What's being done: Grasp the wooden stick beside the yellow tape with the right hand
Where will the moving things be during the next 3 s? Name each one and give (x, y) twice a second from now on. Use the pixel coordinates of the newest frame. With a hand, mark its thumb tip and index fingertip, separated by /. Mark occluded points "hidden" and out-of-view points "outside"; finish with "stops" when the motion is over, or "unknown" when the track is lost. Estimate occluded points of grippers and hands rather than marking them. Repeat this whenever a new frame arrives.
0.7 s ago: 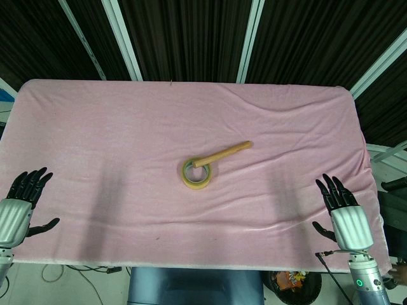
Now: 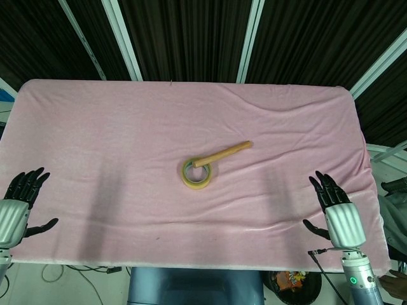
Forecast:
wooden stick: (223, 154) (223, 154) (223, 154) (223, 155) (224, 155) (228, 154) (237, 152)
right robot hand: (304, 221)/(310, 177) (270, 196)/(271, 154) (239, 172)/(235, 140) (223, 168)/(219, 141) (213, 166)/(209, 149) (214, 158)/(210, 149) (223, 151)/(218, 144)

